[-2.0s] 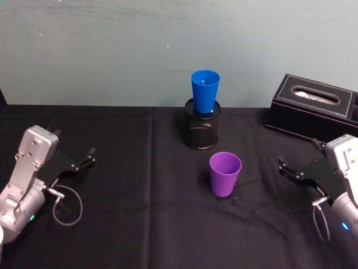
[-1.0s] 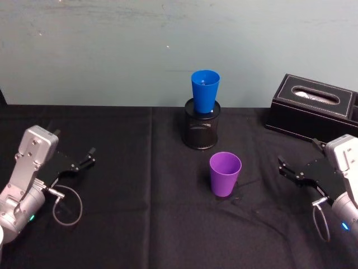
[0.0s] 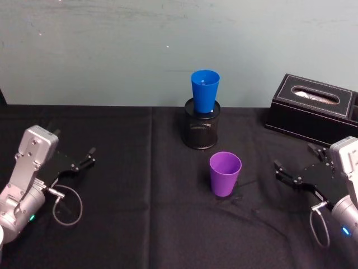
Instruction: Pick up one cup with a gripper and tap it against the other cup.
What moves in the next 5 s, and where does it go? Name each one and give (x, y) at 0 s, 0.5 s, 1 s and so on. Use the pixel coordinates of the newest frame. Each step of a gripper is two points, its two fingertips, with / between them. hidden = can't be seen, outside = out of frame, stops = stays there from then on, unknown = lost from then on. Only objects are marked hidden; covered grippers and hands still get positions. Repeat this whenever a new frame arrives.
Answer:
robot's right gripper: (276, 165)/(308, 149) (258, 175)/(288, 158) (243, 189)/(272, 170) (231, 192)/(259, 173) (221, 184)/(249, 166) (215, 181)/(241, 163) (212, 180)/(238, 162) (210, 177)/(236, 159) stops

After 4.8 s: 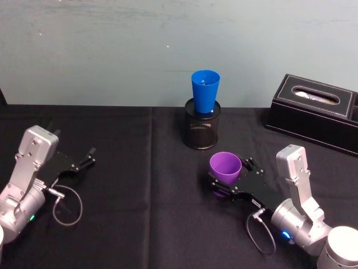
purple plastic cup: (224, 173) (224, 173) (224, 173) (224, 173) (224, 173) (224, 173) (226, 172) (226, 171) (230, 163) (234, 152) (239, 143)
robot's right gripper: (210, 177)/(235, 159) (210, 177)/(236, 159) (210, 177)/(236, 159) (210, 177)/(236, 159) (210, 177)/(236, 159) (210, 177)/(236, 159) (212, 174)/(233, 160) (213, 174)/(232, 161) (212, 171)/(232, 157) (215, 160)/(235, 145) (225, 146)/(247, 132)

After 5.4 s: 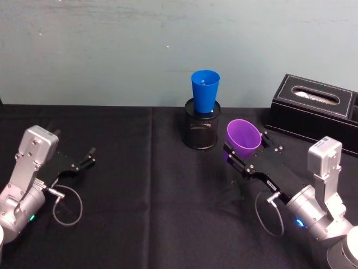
purple plastic cup: (241, 141) (241, 141) (241, 141) (239, 134) (236, 124) (233, 114) (229, 108) (225, 104) (223, 101) (222, 99) (221, 97)
robot's right gripper: (226, 145)/(248, 131) (225, 146)/(247, 131) (225, 146)/(247, 131) (221, 142)/(243, 128) (221, 130)/(242, 117) (218, 116)/(239, 104) (215, 107)/(236, 96) (210, 104)/(231, 92) (208, 103)/(229, 91) (207, 100)/(228, 88) (207, 98)/(227, 85)

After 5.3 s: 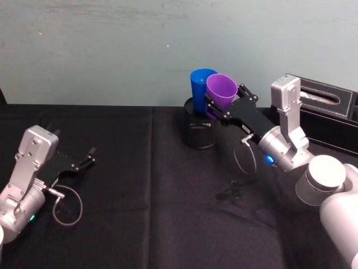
purple plastic cup: (220, 95) (220, 95) (219, 95) (220, 97) (223, 103) (225, 109) (227, 117) (230, 129) (230, 136) (231, 145) (229, 161)
robot's right gripper: (206, 97)/(226, 85) (206, 96)/(226, 84) (206, 97)/(226, 84) (206, 98)/(226, 86) (208, 106)/(228, 94) (211, 111)/(231, 99) (213, 118)/(233, 106) (216, 131)/(236, 118) (216, 138)/(236, 125) (216, 148)/(236, 134) (215, 164)/(235, 150)

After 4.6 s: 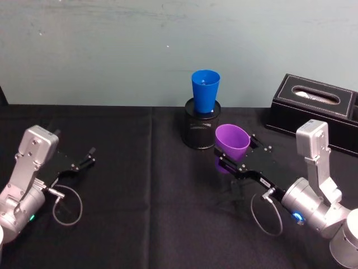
purple plastic cup: (231, 147) (229, 163) (227, 171) (224, 174) stops
robot's right gripper: (216, 150)/(236, 136) (216, 167)/(235, 153) (213, 175)/(231, 160) (211, 178)/(229, 163) (210, 178)/(229, 163) (211, 178)/(229, 163) (211, 178)/(229, 163) (211, 178)/(229, 163) (209, 180)/(231, 162) stops

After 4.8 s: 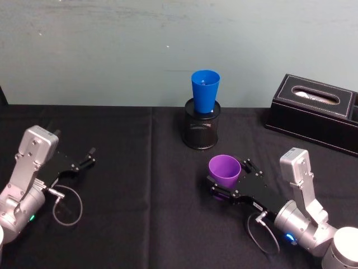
robot's right gripper: (208, 181)/(233, 161) (209, 177)/(233, 157) (210, 170)/(234, 150) (212, 165)/(238, 146) (232, 148)/(260, 135) (244, 143)/(275, 135) (246, 149)/(277, 140) (249, 152)/(280, 144) stops

